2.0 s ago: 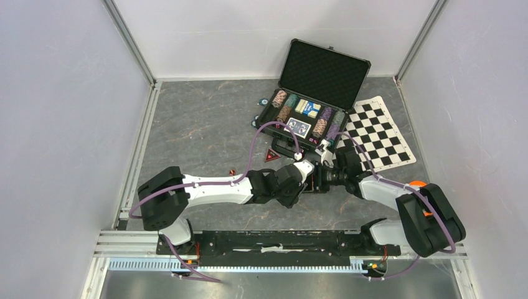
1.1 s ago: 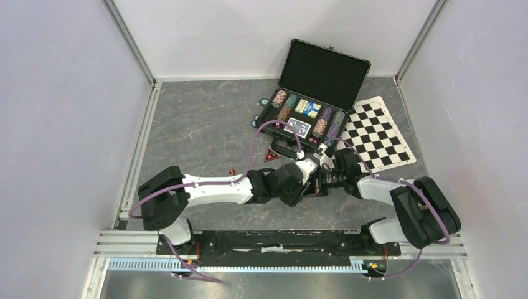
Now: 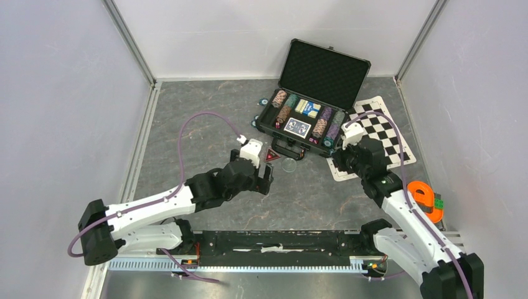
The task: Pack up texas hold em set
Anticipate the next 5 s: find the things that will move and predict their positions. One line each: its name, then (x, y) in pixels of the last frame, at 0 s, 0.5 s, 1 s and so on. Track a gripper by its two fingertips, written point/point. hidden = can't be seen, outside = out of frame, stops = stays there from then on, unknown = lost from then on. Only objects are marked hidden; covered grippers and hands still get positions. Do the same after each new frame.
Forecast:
robot's left gripper: (250, 168)/(271, 177) (237, 168)/(260, 175) (233, 167)/(256, 173) (233, 167)/(256, 173) (234, 167)/(256, 173) (233, 167)/(256, 172) (226, 158)/(246, 156) (224, 139)/(243, 132) (219, 146)/(237, 138) stops
robot's right gripper: (332, 153)/(332, 153) (327, 145)/(327, 145) (327, 144)/(327, 144) (328, 141)/(328, 141) (328, 140)/(330, 138) (326, 139)/(329, 136) (313, 144)/(321, 139) (286, 139)/(297, 130) (272, 130)/(279, 122) (274, 130)/(277, 127) (294, 138)/(297, 136)

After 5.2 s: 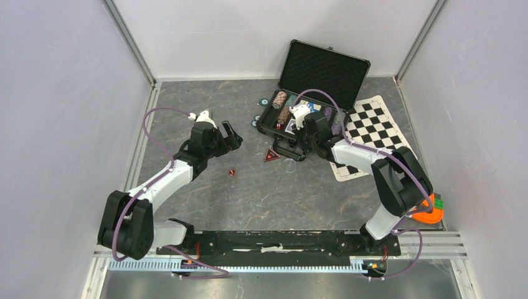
robot's left gripper: (223, 146)/(240, 139) (223, 146)/(241, 139) (224, 146)/(242, 139) (226, 147)/(243, 140) (236, 125)/(254, 117) (251, 96)/(266, 90) (263, 89)/(263, 89) (263, 95)/(263, 95) (264, 99)/(264, 99) (268, 101)/(268, 101) (267, 108)/(270, 108)
robot's right gripper: (298, 139)/(300, 138) (296, 140)/(300, 138) (300, 141)/(301, 140) (313, 144)/(313, 144) (322, 161)/(325, 159) (316, 150)/(320, 147) (311, 148)/(315, 146) (310, 150)/(313, 148) stops

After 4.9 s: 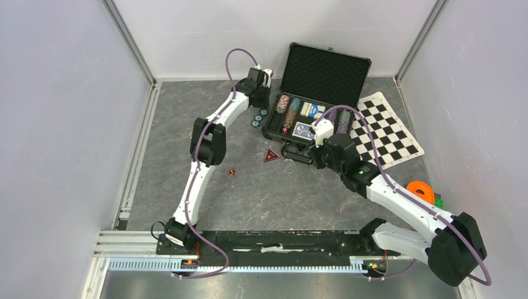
teal poker chip: (263, 112) (262, 114) (260, 117) hidden hidden hidden hidden (250, 123) (249, 130) (248, 141) (248, 146)
teal poker chip: (255, 124) (254, 125) (252, 125) (249, 129) (246, 134) (245, 136) (245, 136) (245, 136) (244, 140) (240, 145) (238, 146)
teal poker chip: (258, 118) (258, 120) (257, 124) (257, 130) (257, 134) stops
robot's left gripper: (266, 107)/(269, 108) (262, 109)/(267, 110) (260, 111)/(263, 112) (253, 121)/(256, 123) (249, 130)/(252, 131) (251, 120)/(255, 121) (252, 105)/(257, 106) (251, 114)/(255, 115) (249, 123)/(253, 124) (249, 136)/(253, 137) (245, 139)/(254, 140)
robot's right gripper: (308, 152)/(311, 150) (308, 153)/(312, 151) (307, 153)/(310, 151) (306, 156)/(309, 154) (305, 160)/(308, 158) (305, 161)/(308, 159) (305, 160)/(308, 158) (303, 160)/(307, 158) (303, 165)/(306, 162) (304, 169)/(307, 166) (304, 170)/(308, 167)

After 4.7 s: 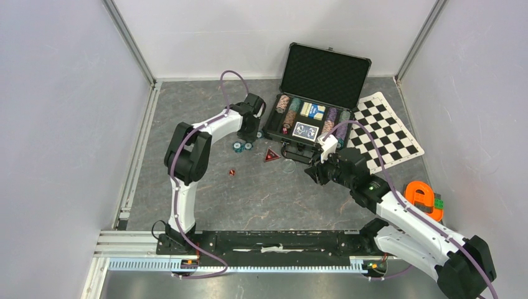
robot's left gripper: (248, 140)/(252, 141) (237, 131)/(257, 133) (225, 149)/(246, 151) (227, 154)/(247, 155) (227, 149)/(244, 149) (227, 149)/(243, 151) (230, 147)/(244, 149) (231, 147)/(243, 149) (234, 148)/(242, 149) (234, 155)/(242, 156) (239, 155)/(247, 157)
robot's right gripper: (304, 169)/(308, 167) (303, 171)/(308, 167) (302, 164)/(322, 155) (307, 167)/(327, 159) (307, 167)/(326, 159) (304, 171)/(323, 162) (304, 171)/(323, 162) (305, 171)/(324, 162) (305, 170)/(324, 162) (304, 171)/(322, 162) (294, 159)/(307, 155)

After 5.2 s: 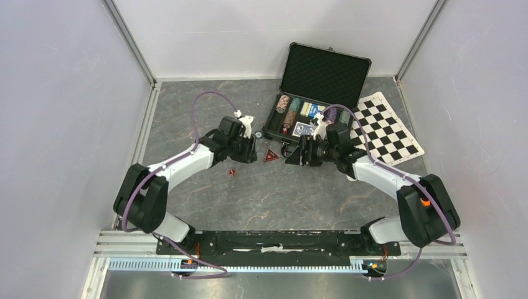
robot's left gripper: (248, 156)/(256, 158) (268, 164)/(274, 169) (271, 161)/(278, 167) (271, 162)/(277, 168) (271, 162)/(278, 168) (256, 159)/(272, 173) (246, 164)/(264, 176) (242, 167)/(261, 177) stops
robot's right gripper: (286, 161)/(297, 161) (281, 149)/(289, 151) (273, 159)/(279, 160) (273, 162)/(277, 163) (274, 165)/(274, 165) (303, 152)/(303, 152) (338, 152)/(338, 152) (340, 144)/(340, 144) (333, 143)/(333, 143) (336, 144)/(337, 144) (337, 145)/(340, 143)

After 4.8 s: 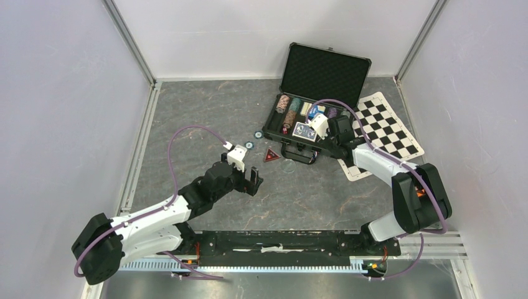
robot's left gripper: (243, 169)/(261, 178) (243, 169)/(262, 179) (243, 170)/(262, 179) (243, 171)/(261, 180) (242, 171)/(261, 180) (242, 171)/(261, 179) (240, 170)/(260, 178) (238, 156)/(259, 159) (256, 151)/(276, 156) (264, 151)/(282, 156) (265, 153)/(281, 158)
robot's right gripper: (336, 145)/(338, 144) (337, 146)/(341, 142) (340, 145)/(344, 142) (338, 144)/(347, 137) (339, 142)/(348, 135) (333, 142)/(342, 135) (331, 138)/(340, 131) (321, 143)/(334, 137) (322, 154)/(340, 149) (331, 150)/(350, 146) (329, 151)/(349, 147)

